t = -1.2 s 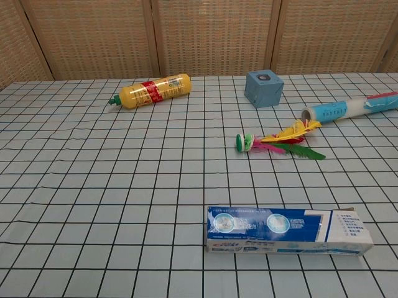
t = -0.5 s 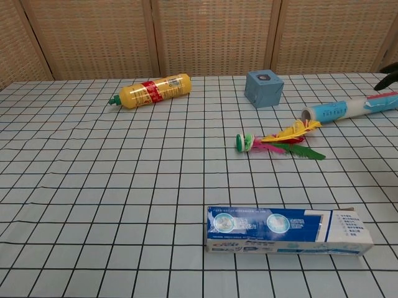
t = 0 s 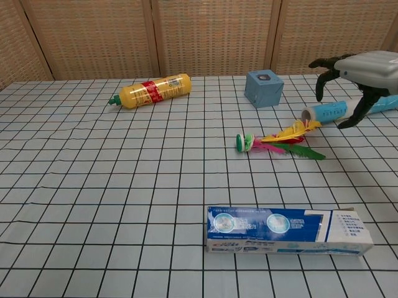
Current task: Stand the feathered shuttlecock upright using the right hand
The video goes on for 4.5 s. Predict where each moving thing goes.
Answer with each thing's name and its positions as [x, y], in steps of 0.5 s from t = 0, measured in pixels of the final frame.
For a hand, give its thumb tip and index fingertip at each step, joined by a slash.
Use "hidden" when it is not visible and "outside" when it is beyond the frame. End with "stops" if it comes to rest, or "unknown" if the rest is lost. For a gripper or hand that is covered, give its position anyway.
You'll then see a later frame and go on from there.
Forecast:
colorful feathered shuttlecock: [280, 141] [280, 141] [280, 141] [280, 140] [275, 129] [270, 113] [266, 100] [261, 105] [262, 116] [257, 112]
right robot hand: [338, 127]/[319, 101] [319, 127]/[313, 115] [311, 136]/[303, 125] [308, 130]/[305, 126] [301, 112]/[299, 109] [290, 91]/[288, 87] [278, 74]/[275, 70] [272, 77]/[270, 74] [271, 94]/[261, 78] [283, 53]/[263, 16]

